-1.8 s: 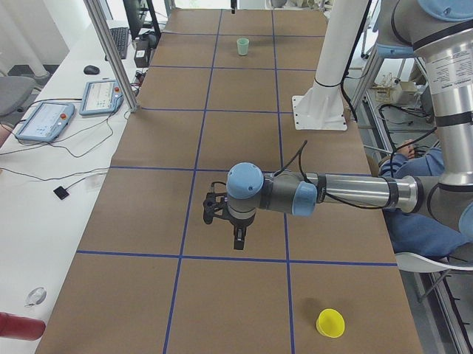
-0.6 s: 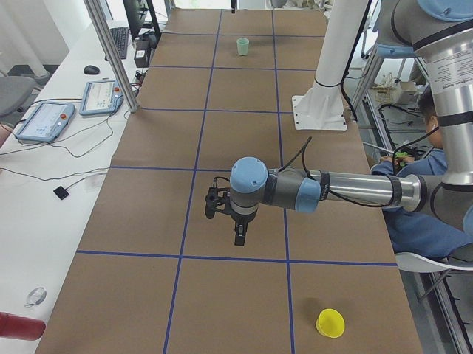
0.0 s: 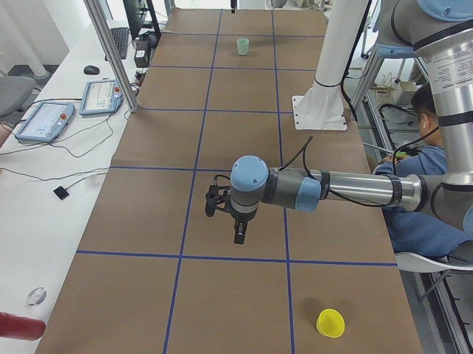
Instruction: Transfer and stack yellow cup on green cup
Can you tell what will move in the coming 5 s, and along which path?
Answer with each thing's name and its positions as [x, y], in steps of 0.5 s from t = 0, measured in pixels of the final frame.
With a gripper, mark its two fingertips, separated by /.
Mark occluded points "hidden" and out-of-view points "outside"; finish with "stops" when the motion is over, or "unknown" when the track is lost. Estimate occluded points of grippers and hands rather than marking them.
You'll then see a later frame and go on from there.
robot's left gripper: [239, 238]/[242, 213] [237, 239]/[241, 213] [239, 240]/[239, 214] [237, 242]/[230, 218] [240, 249]/[223, 231] [251, 270]/[227, 259] [289, 290]/[261, 288] [314, 293]/[287, 297] [323, 294]/[298, 300] [329, 307]/[303, 313] [336, 314]/[310, 322]

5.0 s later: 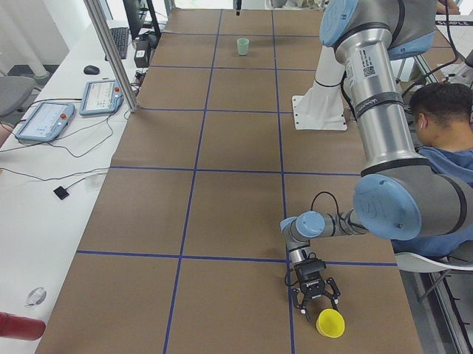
yellow cup: [330, 323] [330, 323] [336, 332] [335, 337] [299, 322] [263, 307] [227, 288] [196, 216] [182, 160] [200, 132] [218, 104]
robot's left gripper: [335, 313]/[310, 321] [343, 323]/[317, 331] [346, 327]/[324, 334] [356, 353]/outside outside outside/[286, 349] [233, 300]/[219, 289] [181, 225]/[178, 213] [175, 160]/[180, 148] [187, 126]/[196, 117] [215, 105]/[226, 99]
robot's right gripper: [239, 18]/[238, 13] [239, 19]/[238, 14] [239, 19]/[238, 14] [239, 19]/[238, 14] [237, 20]/[237, 15] [233, 21]/[234, 16] [226, 24]/[228, 19] [219, 23]/[221, 19] [216, 22]/[218, 18] [217, 28]/[221, 25] [217, 37]/[222, 35]

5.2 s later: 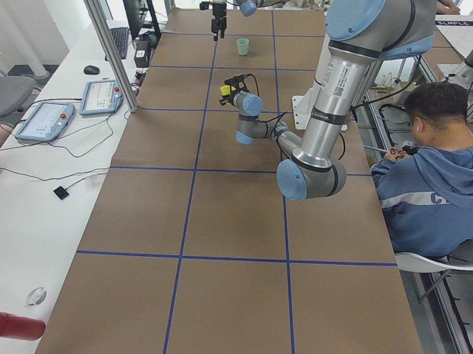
yellow cup: [226, 91] [231, 82] [236, 72] [239, 69] [242, 67] [244, 66] [245, 65] [246, 64] [247, 61] [247, 59] [248, 56]
robot's left gripper: [223, 97]/[234, 93] [233, 89]/[245, 85] [235, 77]/[246, 73] [236, 74]/[247, 72] [239, 71]/[251, 69] [241, 71]/[253, 68] [242, 70]/[254, 67] [243, 68]/[255, 66] [245, 66]/[257, 64] [246, 65]/[258, 63] [244, 61]/[259, 58]
robot's right gripper: [217, 42]/[223, 39] [218, 47]/[225, 45] [221, 50]/[228, 48] [229, 54]/[235, 52] [237, 56]/[241, 55] [243, 59]/[247, 58] [248, 60]/[250, 59] [249, 61]/[251, 60] [250, 61]/[251, 60] [251, 60]/[252, 59] [252, 55]/[252, 55]

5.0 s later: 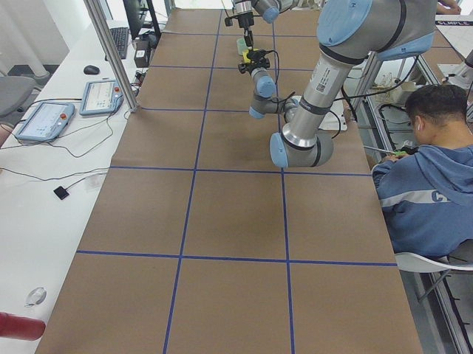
yellow cup: [248, 57] [242, 45] [235, 33] [238, 31] [241, 31] [242, 31] [242, 32] [242, 34] [242, 41] stops
robot's left gripper: [245, 61]/[259, 58] [243, 59]/[260, 56] [237, 61]/[253, 56] [230, 68]/[246, 62] [230, 69]/[245, 63] [229, 71]/[245, 64] [229, 71]/[244, 64] [229, 70]/[244, 63] [229, 70]/[244, 64] [228, 73]/[243, 66] [209, 96]/[222, 88]
robot's right gripper: [252, 56]/[252, 56] [244, 42]/[244, 42] [239, 32]/[239, 32] [243, 28]/[243, 28] [244, 29]/[244, 29] [245, 30]/[245, 30] [244, 31]/[245, 31] [245, 32]/[245, 32] [244, 32]/[245, 32] [242, 32]/[247, 28] [236, 31]/[241, 27]

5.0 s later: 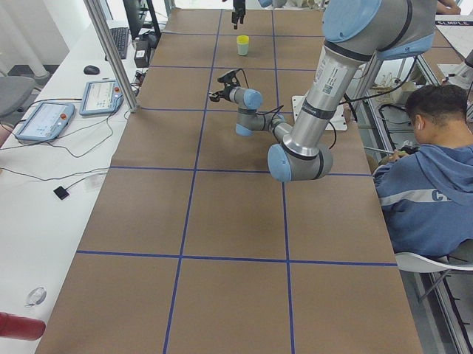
robot's left gripper: [212, 94]/[225, 85] [191, 123]/[203, 111] [178, 164]/[187, 146] [179, 211]/[191, 191] [184, 245]/[196, 224] [180, 248]/[192, 228] [194, 231]/[203, 209] [197, 242]/[205, 217] [207, 240]/[213, 215] [209, 236]/[215, 211] [214, 235]/[218, 210]
robot's right gripper: [236, 31]/[242, 27] [231, 31]/[236, 26] [229, 30]/[234, 25] [229, 26]/[234, 21] [232, 26]/[235, 20] [233, 27]/[236, 21] [234, 27]/[237, 21] [233, 19]/[235, 14] [234, 17]/[235, 11] [235, 13]/[235, 7] [237, 14]/[236, 7]

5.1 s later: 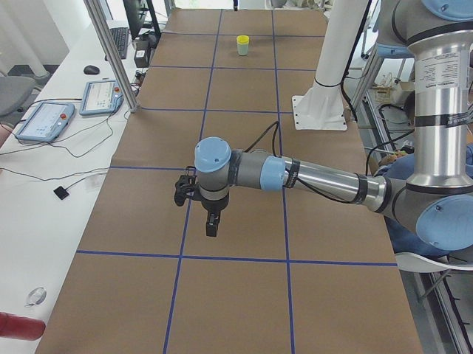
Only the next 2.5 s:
robot's left gripper: [214, 233]/[219, 208] [216, 230]/[221, 206] [224, 238]/[227, 213] [229, 243]/[232, 217] stops

